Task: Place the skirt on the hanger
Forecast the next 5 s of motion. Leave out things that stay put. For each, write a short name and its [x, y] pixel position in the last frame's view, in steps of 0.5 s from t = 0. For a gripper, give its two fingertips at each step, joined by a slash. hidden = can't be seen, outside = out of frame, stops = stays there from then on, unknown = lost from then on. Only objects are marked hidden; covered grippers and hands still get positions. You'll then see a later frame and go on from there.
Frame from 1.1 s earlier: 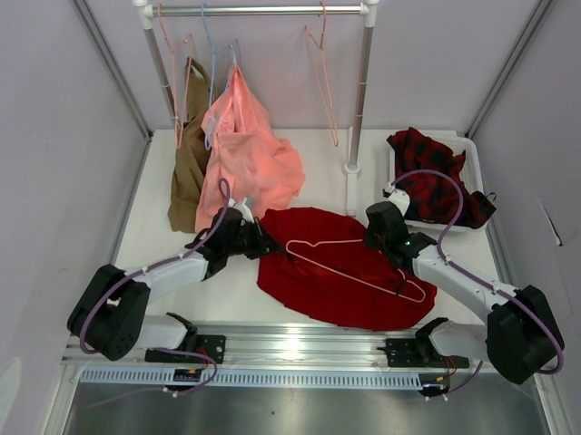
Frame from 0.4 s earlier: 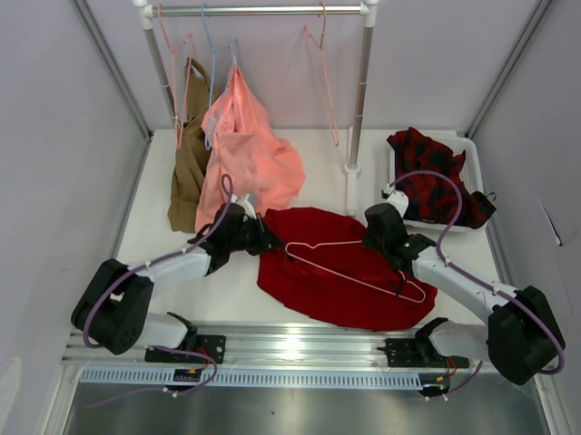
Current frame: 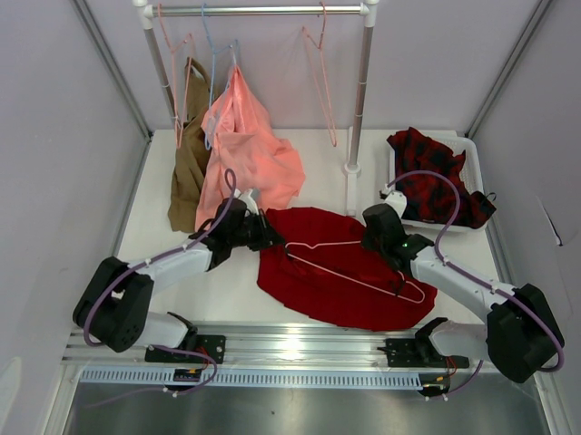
pink wire hanger: [357, 259] [356, 260] [352, 257] [346, 255] [341, 254] [339, 252] [339, 250] [341, 250] [337, 261] [330, 252] [322, 240]
robot's left gripper: [284, 240]/[284, 240] [297, 244]/[297, 244] [307, 248]/[307, 248] [305, 245]/[305, 245] [313, 237]/[322, 243] [331, 240]/[337, 246] [339, 241]/[342, 245] [344, 244]/[344, 244] [343, 255]/[343, 255] [332, 242]/[332, 242] [323, 235]/[323, 235]
robot's right gripper: [366, 235]/[368, 236] [364, 235]/[366, 236] [357, 232]/[359, 233] [348, 230]/[350, 230] [344, 228]/[346, 228] [341, 228]/[344, 228] [343, 226]/[346, 227] [345, 226]/[348, 226] [337, 229]/[358, 229] [336, 217]/[364, 217] [373, 201]/[404, 208]

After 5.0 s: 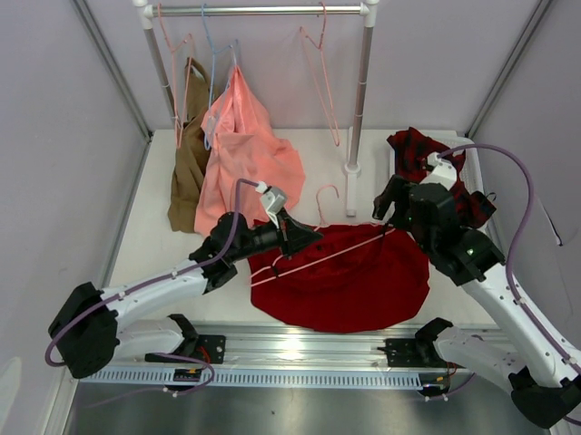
red skirt: [340, 276] [340, 272] [340, 272] [338, 271] [309, 256] [277, 240] [245, 224] [261, 193] [267, 165] [271, 159] [276, 164]
pink wire hanger: [321, 239] [310, 220] [309, 218] [306, 218] [286, 197] [263, 172] [241, 148] [254, 112] [250, 81] [249, 69] [253, 77]
robot's left gripper: [321, 234]/[321, 234] [304, 214]/[304, 214] [303, 214]/[303, 214] [303, 212]/[303, 212] [294, 202]/[294, 202] [259, 167]/[259, 167] [238, 130]/[238, 130] [257, 94]/[257, 94] [251, 61]/[251, 61] [249, 52]/[249, 52] [252, 68]/[257, 66]
robot's right gripper: [377, 200]/[407, 208] [393, 196]/[410, 200] [370, 196]/[380, 196] [362, 196]/[362, 196] [348, 192]/[348, 192] [334, 172]/[350, 170] [339, 154]/[369, 153] [361, 146]/[390, 148] [363, 148]/[392, 150] [365, 150]/[393, 153] [362, 160]/[390, 162]

